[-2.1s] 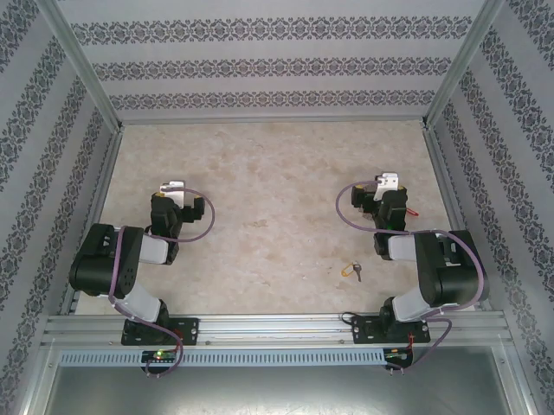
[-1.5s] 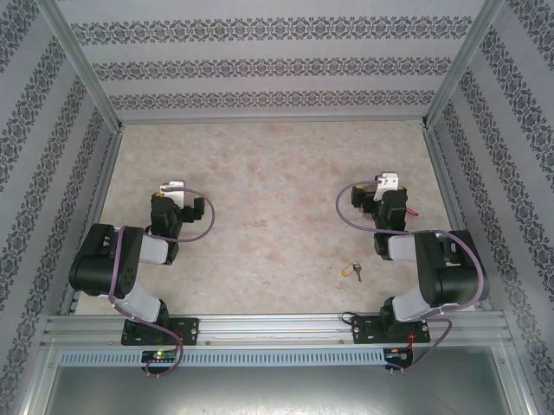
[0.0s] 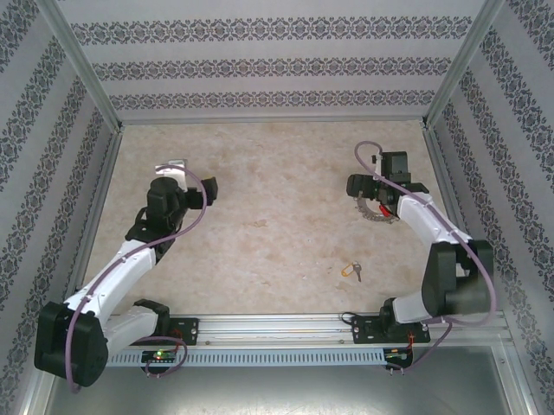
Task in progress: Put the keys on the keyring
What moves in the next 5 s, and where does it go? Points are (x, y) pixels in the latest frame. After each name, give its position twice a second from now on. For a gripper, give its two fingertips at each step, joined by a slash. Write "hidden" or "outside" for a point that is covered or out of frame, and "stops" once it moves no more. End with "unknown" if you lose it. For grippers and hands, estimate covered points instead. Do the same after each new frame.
large metal keyring disc with red and black tagged keys: (380, 201) (380, 201) (380, 201) (380, 201) (380, 201) (374, 203) (358, 209) (340, 217) (311, 227) (306, 229) (306, 229)
robot's left gripper: (179, 179)/(210, 178) (223, 201)/(248, 206) (228, 199)/(252, 206) (227, 198)/(250, 205) (226, 198)/(250, 205) (229, 200)/(252, 207) (231, 201)/(254, 207) (232, 202)/(253, 207) (235, 213)/(258, 218) (249, 218)/(270, 225) (255, 220)/(273, 226)
robot's right gripper: (353, 184)/(383, 188) (345, 200)/(371, 206) (343, 204)/(369, 208) (341, 203)/(369, 204) (341, 201)/(368, 203) (337, 207)/(364, 208) (326, 213)/(352, 211) (301, 229)/(327, 224) (289, 231)/(315, 228) (317, 243)/(345, 243) (330, 220)/(344, 220)

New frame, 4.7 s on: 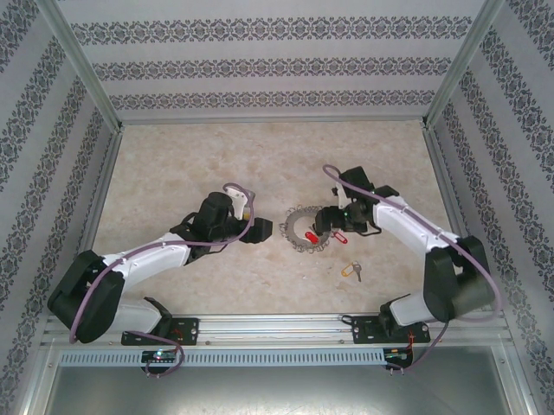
large metal keyring disc with red and black tagged keys: (306, 229) (306, 229) (306, 229) (306, 229) (291, 235) (285, 238) stops
robot's left gripper: (253, 218)/(272, 225) (255, 220)/(273, 226) (255, 222)/(273, 228) (255, 221)/(273, 228) (255, 220)/(272, 227) (266, 215)/(280, 223) (299, 226)/(306, 234) (308, 225)/(311, 230) (309, 230)/(310, 232) (309, 230)/(309, 230) (308, 219)/(312, 225)
robot's right gripper: (321, 226)/(345, 227) (329, 220)/(341, 221) (326, 220)/(336, 221) (325, 219)/(333, 219) (309, 223)/(317, 224) (309, 211)/(320, 213) (326, 210)/(348, 217) (330, 207)/(351, 215) (334, 207)/(355, 216) (334, 206)/(356, 214) (335, 211)/(356, 219)

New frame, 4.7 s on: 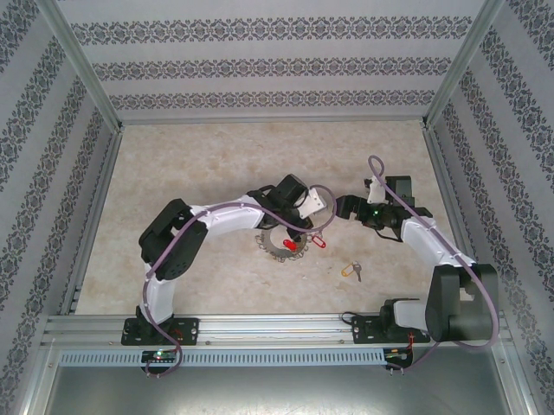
large metal keyring disc with red and black tagged keys: (285, 238) (285, 238) (285, 238) (285, 238) (285, 238) (285, 238) (285, 238) (287, 237) (294, 240) (268, 251) (280, 247)
robot's left gripper: (310, 226)/(310, 226) (306, 223)/(311, 231) (309, 221)/(313, 227) (305, 219)/(311, 226) (303, 222)/(309, 230) (304, 224)/(307, 228) (303, 226)/(306, 230) (302, 229)/(302, 229) (286, 232)/(286, 232) (276, 238)/(276, 238) (274, 241)/(274, 241)
robot's right gripper: (334, 207)/(356, 215) (334, 212)/(356, 219) (335, 211)/(356, 219) (336, 211)/(357, 219) (338, 209)/(360, 218) (340, 209)/(361, 217) (343, 207)/(364, 216) (344, 206)/(365, 214) (330, 215)/(345, 216) (297, 254)/(300, 245) (290, 261)/(291, 252)

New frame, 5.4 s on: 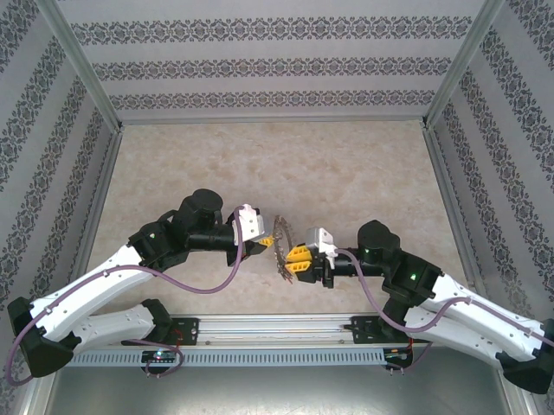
large metal keyring disc with red and black tagged keys: (283, 247) (276, 251) (268, 255) (270, 254) (271, 253) (278, 254) (272, 256) (280, 258) stops
robot's left gripper: (273, 242)/(273, 242) (272, 245)/(272, 245) (273, 246)/(273, 246) (273, 246)/(273, 247) (274, 247)/(274, 247) (274, 248)/(274, 248) (273, 250)/(273, 250) (271, 244)/(272, 256) (276, 245)/(276, 251) stops
robot's right gripper: (286, 267)/(286, 259) (277, 256)/(278, 249) (277, 252)/(279, 244) (279, 249)/(281, 239) (277, 249)/(279, 242) (276, 252)/(277, 244) (276, 250)/(276, 249) (285, 249)/(286, 248) stops

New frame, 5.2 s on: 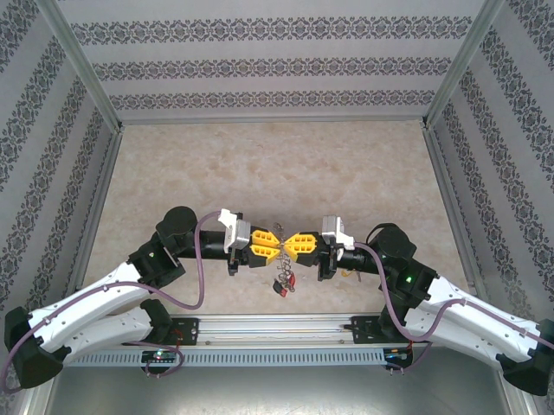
large metal keyring disc with red and black tagged keys: (282, 258) (282, 258) (274, 245) (267, 239) (265, 239) (267, 240) (266, 242) stops
key with yellow tag: (352, 271) (352, 271) (352, 271) (352, 271) hidden (351, 270) (344, 266) (335, 262) (326, 259) stops
robot's left gripper: (281, 246)/(281, 252) (280, 248)/(280, 248) (273, 234)/(273, 234) (264, 228)/(264, 228) (261, 232)/(261, 232) stops
robot's right gripper: (285, 246)/(285, 246) (285, 248)/(285, 243) (301, 233)/(318, 214) (329, 251)/(361, 249) (341, 266)/(367, 271) (337, 261)/(359, 271) (327, 260)/(348, 269) (305, 252)/(326, 260) (302, 243)/(324, 248) (311, 245)/(329, 238) (321, 247)/(332, 242)

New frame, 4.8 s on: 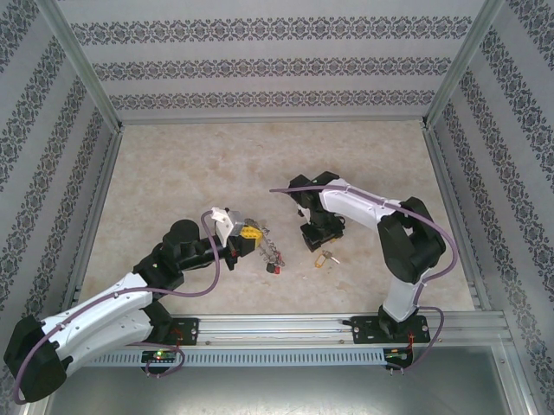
large metal keyring disc with red and black tagged keys: (265, 245) (265, 245) (264, 246) (263, 245) (263, 245) (264, 246) (264, 246) (270, 249) (273, 250) (276, 251) (278, 252)
key with yellow tag: (326, 259) (326, 259) (326, 259) (326, 259) (328, 258) (330, 258) (332, 258) (307, 235) (294, 236) (284, 243) (278, 245)
robot's left gripper: (261, 234)/(261, 234) (261, 234)/(261, 234) (261, 234)/(261, 234) (261, 234)/(261, 234) (261, 234)/(261, 234) (261, 234)/(261, 234) (262, 235)/(262, 235) (267, 239)/(267, 239) (270, 235)/(270, 235) (272, 239)/(272, 239) (275, 241)/(275, 241)
robot's right gripper: (318, 248)/(331, 242) (321, 250)/(329, 246) (322, 251)/(326, 249) (323, 254)/(327, 251) (321, 254)/(327, 252) (322, 254)/(325, 252) (324, 250)/(325, 250) (306, 225)/(306, 225) (292, 233)/(292, 233) (282, 238)/(282, 237) (277, 238)/(277, 237)

